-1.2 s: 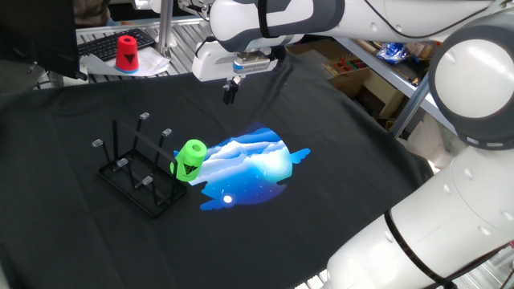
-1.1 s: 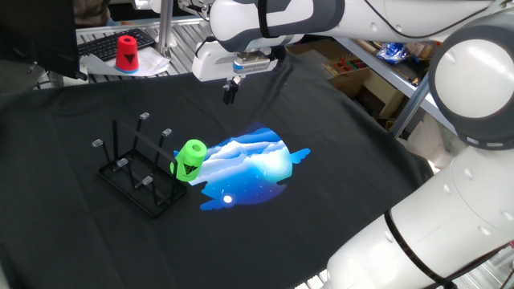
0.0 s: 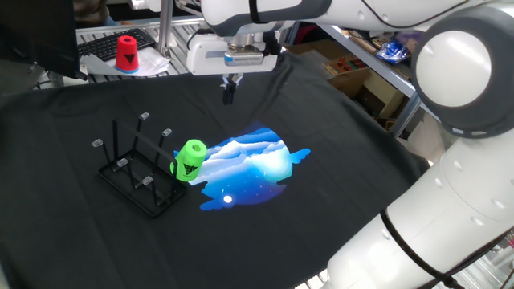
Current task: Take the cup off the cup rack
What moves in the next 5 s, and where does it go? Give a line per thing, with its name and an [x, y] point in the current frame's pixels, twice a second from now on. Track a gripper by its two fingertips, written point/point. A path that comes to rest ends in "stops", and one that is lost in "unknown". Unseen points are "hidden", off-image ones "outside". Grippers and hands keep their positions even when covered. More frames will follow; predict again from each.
gripper: [227, 103]/[227, 103] [216, 106]/[216, 106] [212, 107]/[212, 107] [208, 108]/[208, 108] [207, 108]/[207, 108] [206, 108]/[206, 108] [197, 116]/[197, 116] [195, 119]/[195, 119] [195, 119]/[195, 119] [195, 119]/[195, 119] [207, 132]/[173, 130]

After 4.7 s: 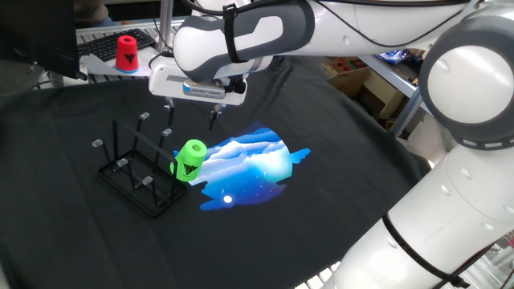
green cup: [189, 161] [189, 161] [189, 161] [189, 161] [189, 161] [189, 161] [190, 161] [190, 161] [191, 155] [194, 141] [195, 129]
gripper: [201, 124]/[184, 122] [207, 138]/[174, 136] [211, 145]/[179, 144] [211, 149]/[179, 147] [210, 154]/[177, 152] [210, 154]/[178, 153] [210, 154]/[178, 153] [210, 154]/[178, 153] [205, 150]/[185, 149] [210, 134]/[188, 132] [208, 114]/[186, 113]

